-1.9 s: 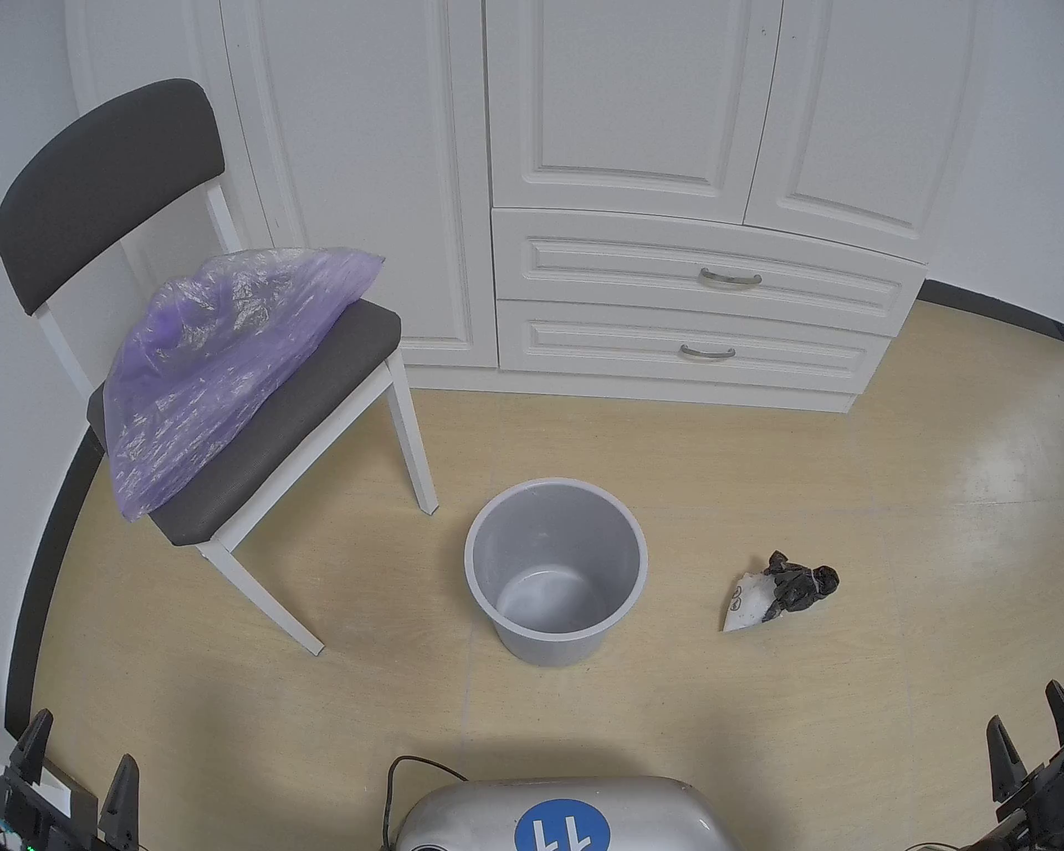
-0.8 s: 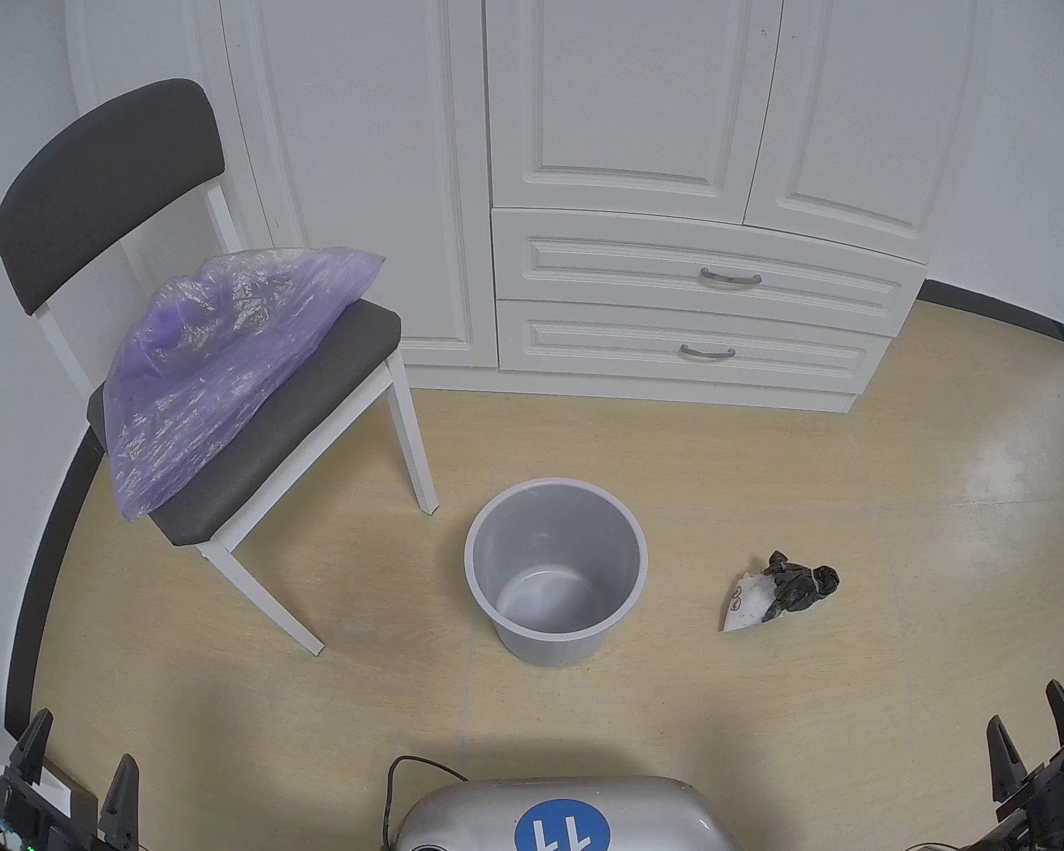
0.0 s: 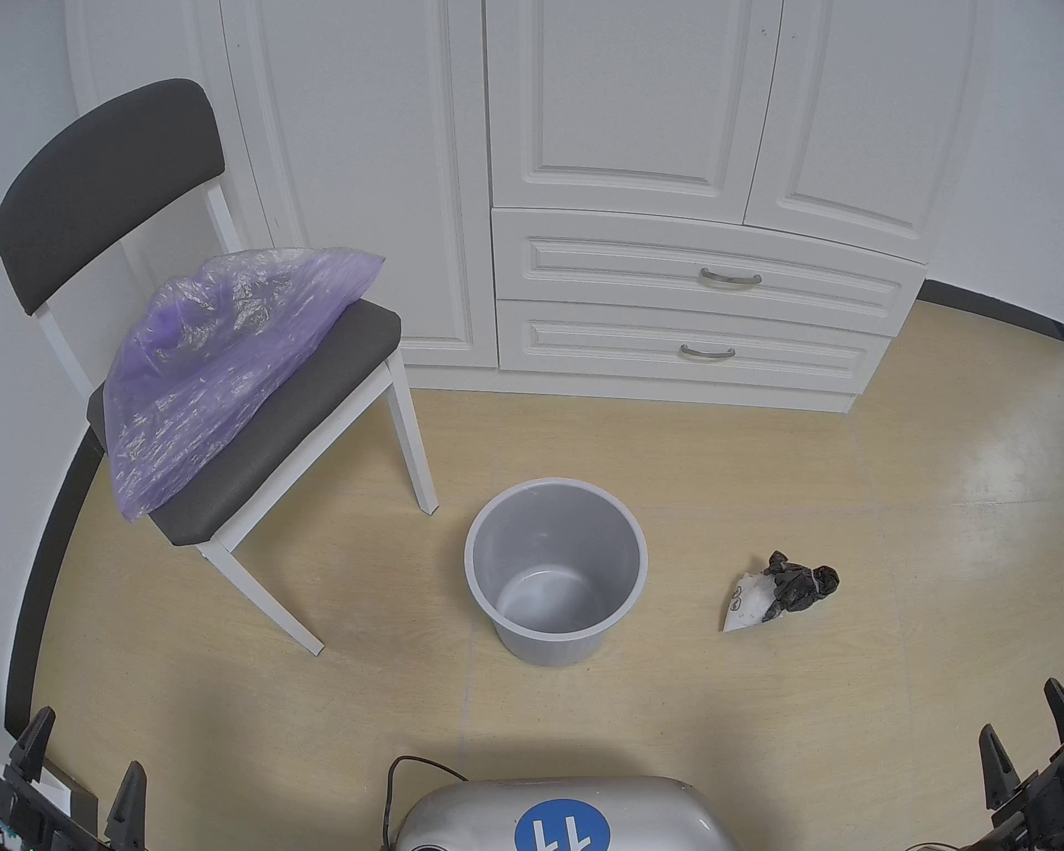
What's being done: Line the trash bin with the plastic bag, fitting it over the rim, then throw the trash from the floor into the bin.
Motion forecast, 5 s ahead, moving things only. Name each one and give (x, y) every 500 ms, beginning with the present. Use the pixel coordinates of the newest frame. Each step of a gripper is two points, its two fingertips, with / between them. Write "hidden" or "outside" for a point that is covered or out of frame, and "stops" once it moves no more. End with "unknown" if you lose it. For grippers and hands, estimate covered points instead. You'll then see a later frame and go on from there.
robot's left gripper: (51, 711)/(135, 762) outside/(46, 696) outside/(56, 682) outside/(81, 632) (10, 536)/(90, 594) (24, 534)/(100, 593) (42, 530)/(119, 581) (73, 573)/(148, 614) (62, 507)/(132, 540) (74, 515)/(141, 544) (72, 499)/(137, 521)
robot's right gripper: (987, 728)/(1047, 684) (1011, 704)/(1063, 664) outside (992, 544)/(1046, 494) (937, 545)/(993, 504) (941, 533)/(996, 490) (936, 504)/(992, 471) (908, 509)/(972, 478) (884, 509)/(951, 480) (857, 507)/(928, 475) (833, 502)/(908, 476)

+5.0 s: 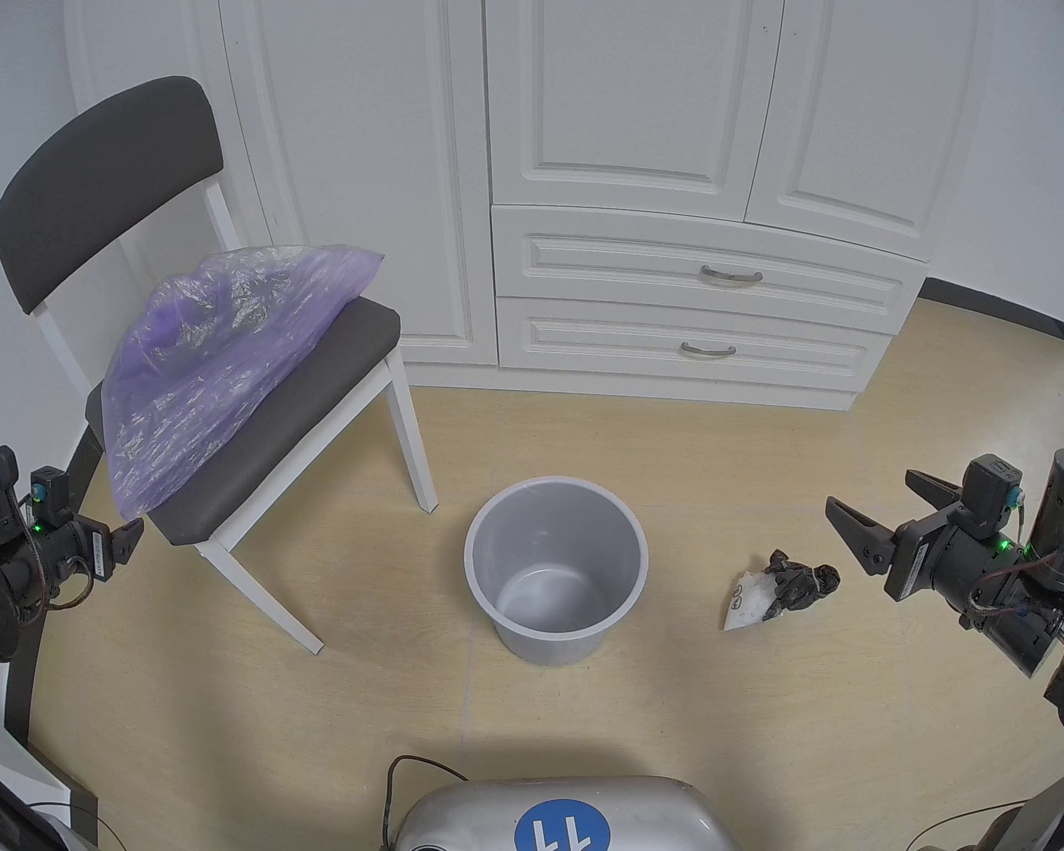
purple plastic bag: (224, 357) (224, 355) (224, 343) (228, 327) (231, 321) (231, 321) (227, 322) (224, 322) (227, 319) (239, 320) (255, 332)
robot's left gripper: (72, 499)/(137, 521) (74, 493)/(138, 506) (54, 465)/(116, 472) (42, 415)/(102, 411) (48, 410)/(106, 401) (49, 411)/(107, 402) (63, 409)/(89, 405) (71, 402)/(74, 401) (72, 358)/(75, 357) (124, 308)/(128, 308) (155, 252)/(159, 252)
robot's right gripper: (833, 502)/(908, 476) (825, 512)/(901, 485) (828, 504)/(904, 479) (829, 495)/(905, 471) (822, 497)/(897, 473) (819, 501)/(895, 477) (820, 501)/(896, 477) (819, 502)/(896, 477) (823, 481)/(901, 456) (837, 474)/(917, 447) (807, 461)/(894, 435)

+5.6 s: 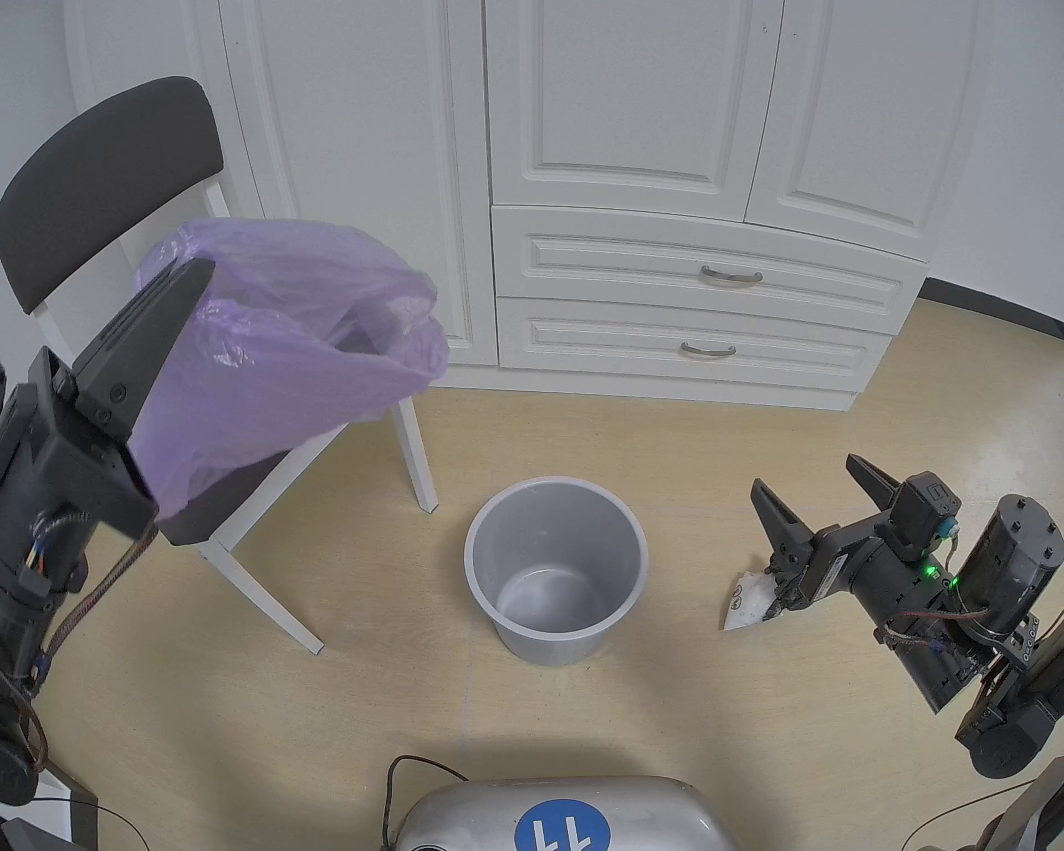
purple plastic bag: (274, 346) (286, 470) (301, 545) (309, 571) (310, 601) (306, 609) (294, 585) (282, 562) (275, 514) (261, 474) (239, 465)
robot's left gripper: (196, 259)/(200, 260) (192, 317)/(195, 320) (151, 312)/(152, 317) (147, 321)/(147, 326) (144, 311)/(144, 316) (139, 295)/(139, 300) (121, 244)/(121, 246) (107, 220)/(107, 221) (90, 208)/(89, 208) (54, 173)/(52, 173) (18, 153)/(16, 153)
robot's right gripper: (759, 486)/(848, 462) (735, 501)/(825, 477) (695, 521)/(785, 502) (640, 499)/(724, 529) (530, 695)/(639, 662) (557, 733)/(659, 661) (565, 831)/(655, 732) (476, 775)/(580, 700) (466, 684)/(574, 649) (463, 618)/(571, 603) (466, 619)/(573, 605)

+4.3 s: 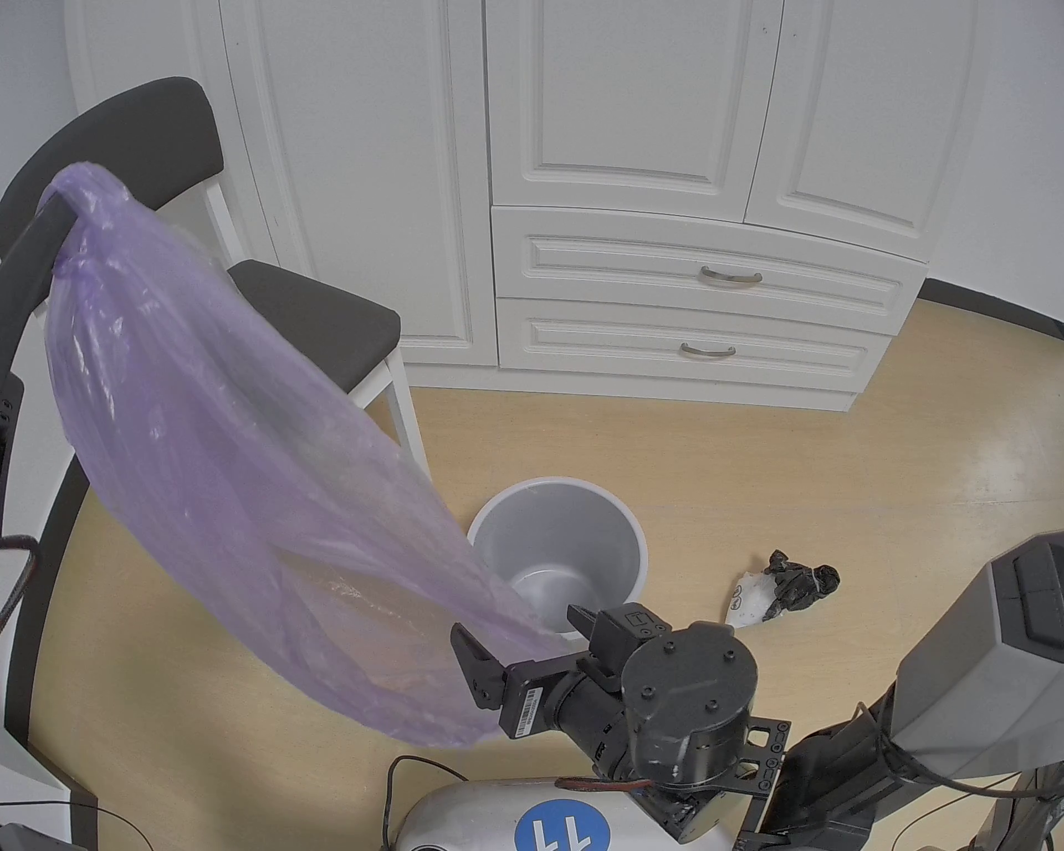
purple plastic bag: (271, 482) (246, 462) (229, 470) (229, 480) (228, 485) (229, 491) (229, 486) (231, 481) (234, 478) (237, 475) (262, 474)
robot's left gripper: (73, 187)/(72, 188) (28, 158)/(25, 158) (7, 141)/(4, 140) outside outside outside outside outside outside outside outside
robot's right gripper: (461, 629)/(570, 611) (467, 618)/(574, 604) (451, 623)/(548, 619) (443, 649)/(523, 647) (443, 687)/(521, 681) (451, 682)/(529, 674) (459, 672)/(537, 665) (467, 665)/(544, 660) (465, 661)/(543, 657) (501, 660)/(505, 660) (507, 643)/(511, 642)

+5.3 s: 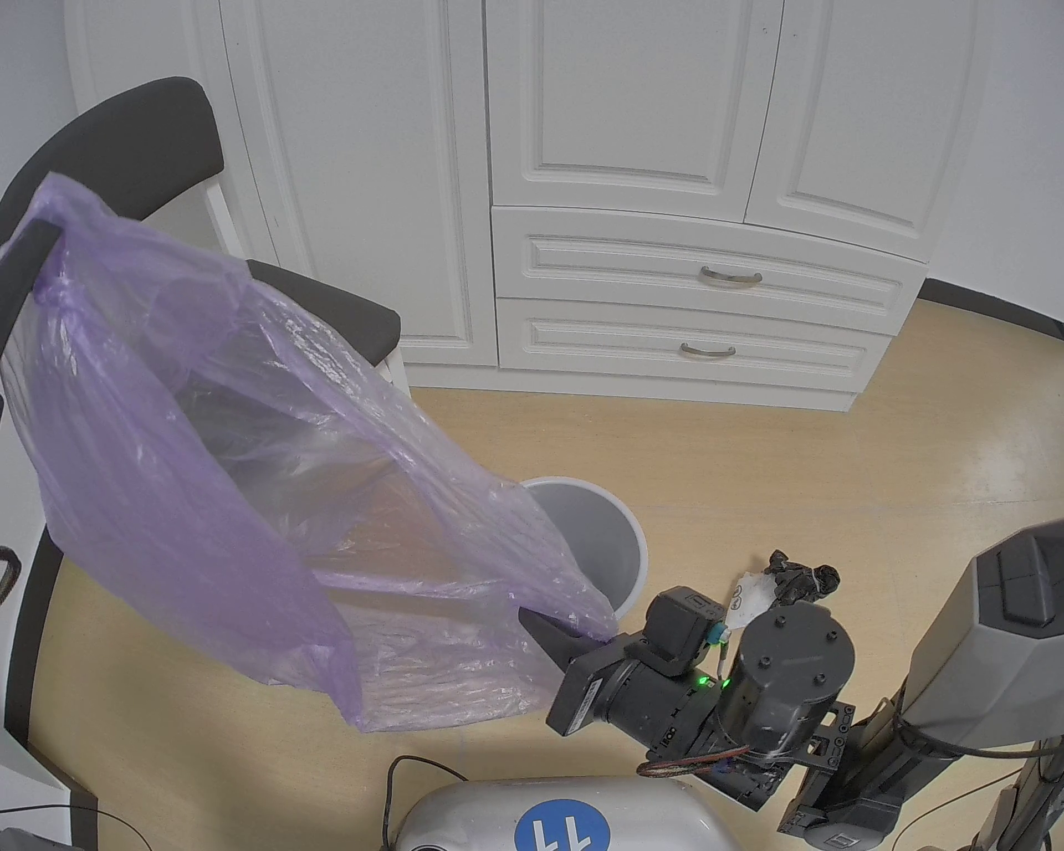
purple plastic bag: (286, 474) (308, 477) (318, 487) (331, 498) (347, 505) (363, 512) (383, 520) (407, 527) (423, 528) (427, 517) (432, 507)
robot's left gripper: (56, 214)/(55, 215) (43, 237)/(44, 238) (25, 289)/(26, 291) (33, 310)/(34, 313) (22, 320)/(24, 324) (44, 387)/(46, 391) (16, 343)/(18, 347) (139, 300)/(142, 304) (197, 318)/(201, 321) (292, 159)/(297, 158) (240, 264)/(245, 264)
robot's right gripper: (525, 611)/(530, 610) (550, 581)/(555, 580) (554, 572)/(559, 570) (565, 556)/(570, 554) (574, 553)/(580, 551) (606, 536)/(612, 533) (616, 545)/(621, 542) (606, 574)/(612, 571) stops

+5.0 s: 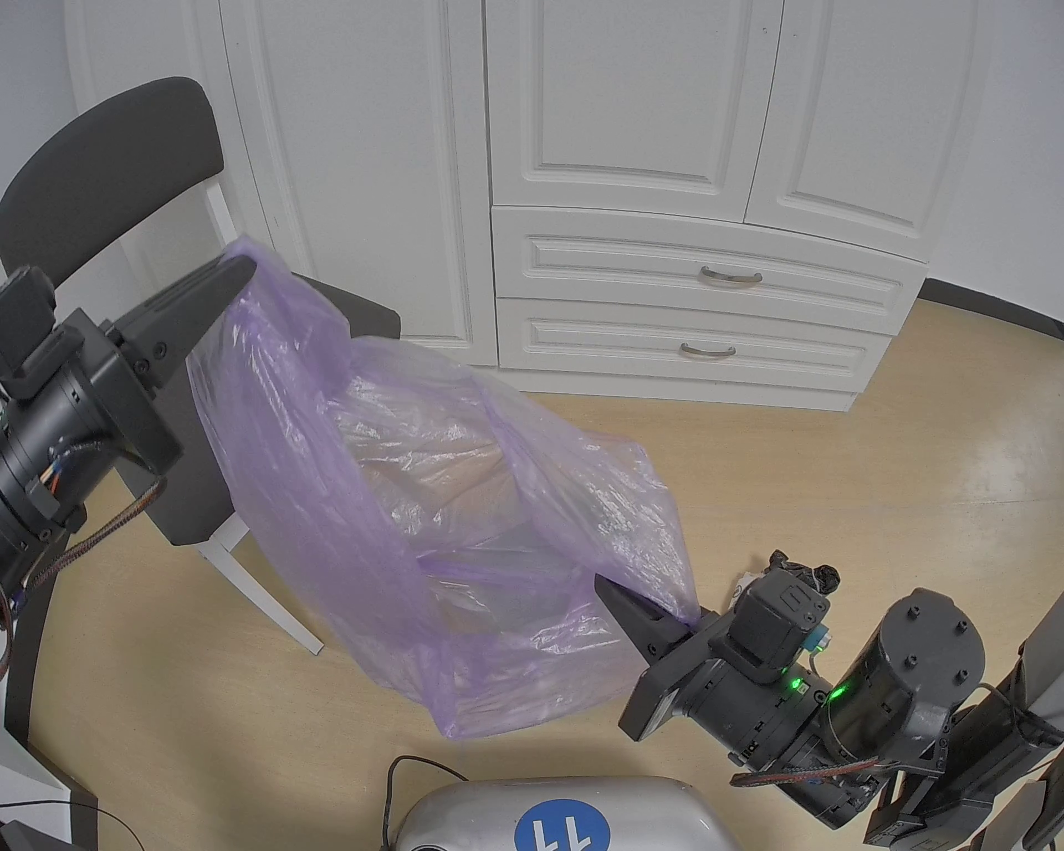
purple plastic bag: (432, 507) (427, 494) (430, 501) (430, 491) (428, 476) (427, 466) (425, 462) (427, 466) (431, 475) (434, 462) (429, 479)
robot's left gripper: (240, 264)/(245, 264) (207, 264)/(211, 264) (248, 235)/(252, 236) (252, 169)/(256, 169) (212, 176)/(216, 175) (253, 173)/(257, 173) (237, 179)/(242, 178) (207, 214)/(211, 214) (224, 229)/(228, 229) (274, 159)/(279, 158) (229, 211)/(234, 211)
robot's right gripper: (602, 577)/(608, 574) (608, 575)/(614, 572) (601, 588)/(606, 585) (601, 589)/(607, 586) (601, 592)/(607, 589) (602, 596)/(608, 593) stops

